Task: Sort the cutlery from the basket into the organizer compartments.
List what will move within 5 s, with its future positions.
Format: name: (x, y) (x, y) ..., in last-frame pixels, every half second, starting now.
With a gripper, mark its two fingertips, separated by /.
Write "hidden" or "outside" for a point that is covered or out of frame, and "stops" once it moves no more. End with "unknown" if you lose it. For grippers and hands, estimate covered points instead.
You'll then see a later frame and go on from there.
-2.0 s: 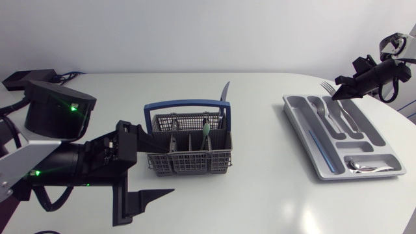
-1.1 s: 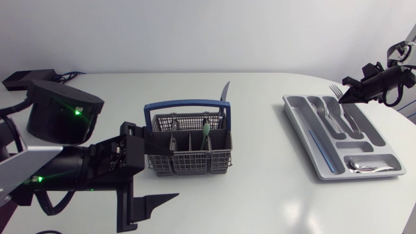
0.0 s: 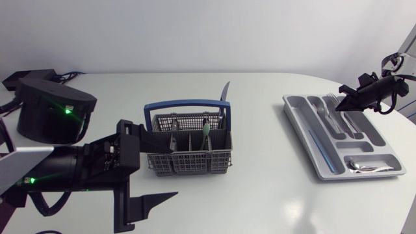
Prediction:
silver fork: (342, 115) (338, 116) (334, 117) (333, 119) (333, 119) (333, 119) (333, 119) (333, 119) hidden hidden hidden
robot's left gripper: (172, 157)/(176, 201) (173, 158)/(176, 202) (173, 158)/(177, 202) (171, 159)/(175, 204) (167, 156)/(172, 200) (165, 149)/(173, 191) (164, 147)/(172, 189) (160, 138)/(170, 176) (160, 134)/(172, 167) (163, 139)/(174, 168) (163, 139)/(174, 168)
robot's right gripper: (335, 111)/(335, 111) (333, 116)/(333, 116) (331, 114)/(336, 117) (333, 101)/(343, 105) (300, 103)/(311, 101) (272, 114)/(284, 108) (229, 125)/(243, 119) (209, 135)/(224, 130) (201, 135)/(215, 132) (201, 133)/(212, 131) (201, 130)/(206, 128)

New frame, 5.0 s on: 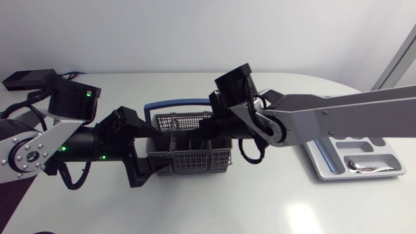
green plastic spoon: (204, 138) (203, 134) (228, 121) (271, 106) (338, 127) (384, 145) (383, 157) (375, 162) (371, 164) stops
robot's left gripper: (163, 139)/(174, 168) (162, 137)/(174, 166) (159, 137)/(171, 167) (157, 140)/(169, 171) (160, 140)/(171, 173) (160, 141)/(172, 173) (162, 140)/(173, 173) (161, 142)/(172, 175) (155, 139)/(167, 172) (142, 142)/(154, 173) (141, 156)/(150, 180)
robot's right gripper: (201, 130)/(206, 128) (199, 130)/(199, 130) (205, 117)/(206, 117) (279, 89)/(280, 89) (347, 109)/(347, 109) (382, 133)/(383, 133) (383, 146)/(383, 146) (369, 159)/(378, 159) (364, 148)/(389, 144) (318, 131)/(345, 123) (265, 119)/(285, 112)

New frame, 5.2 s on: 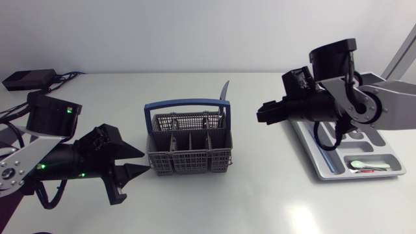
silver table knife: (221, 112) (221, 112) (221, 114) (228, 128) (233, 136) (233, 135) (233, 135) (232, 134) (231, 130) (265, 113) (322, 87)
robot's left gripper: (144, 160)/(150, 174) (154, 180)/(155, 181) (157, 169)/(157, 169) (159, 152)/(159, 152) (155, 146)/(156, 147) (162, 149)/(162, 150) (166, 153)/(166, 154) (165, 155)/(166, 156) (165, 155)/(165, 156) stops
robot's right gripper: (257, 113)/(269, 110) (233, 109)/(233, 108) (224, 115)/(224, 115) (217, 134)/(217, 134) (241, 136)/(248, 134) (242, 137)/(252, 134) (234, 136)/(243, 133) (228, 134)/(232, 132) (225, 134)/(225, 134) (239, 102)/(239, 102) (308, 81)/(308, 81)

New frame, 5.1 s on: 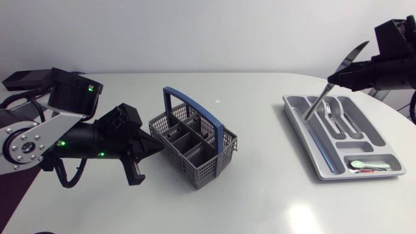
silver table knife: (333, 82) (360, 93) (387, 103) (378, 108) (370, 113) (363, 117) (362, 119) stops
robot's left gripper: (163, 152)/(164, 153) (165, 153)/(165, 154) (167, 155)/(167, 156) (168, 157)/(169, 159) (168, 157)/(169, 159) (168, 157)/(169, 159) (167, 155)/(167, 156) (154, 148)/(155, 149) (152, 145)/(152, 145) (155, 137)/(155, 137) (160, 125)/(160, 125)
robot's right gripper: (325, 81)/(325, 81) (373, 99)/(373, 99) (384, 102)/(384, 102) (379, 113)/(379, 113) (369, 112)/(369, 112) (351, 115)/(353, 115) (349, 112)/(358, 111) (319, 102)/(331, 99) (275, 113)/(276, 112) (239, 135)/(239, 135) (223, 152)/(223, 152)

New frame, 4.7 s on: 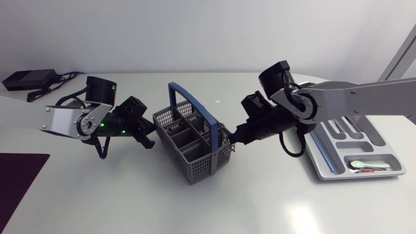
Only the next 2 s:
gray cutlery basket with blue handle: (193, 137) (187, 140) (185, 143) stops
robot's left gripper: (157, 132)/(157, 132) (161, 124)/(161, 124) (163, 126)/(163, 126) (144, 142)/(144, 142) (149, 182)/(149, 182)
robot's right gripper: (233, 140)/(233, 140) (215, 161)/(215, 161) (225, 149)/(225, 149) (233, 116)/(233, 116) (224, 109)/(224, 109)

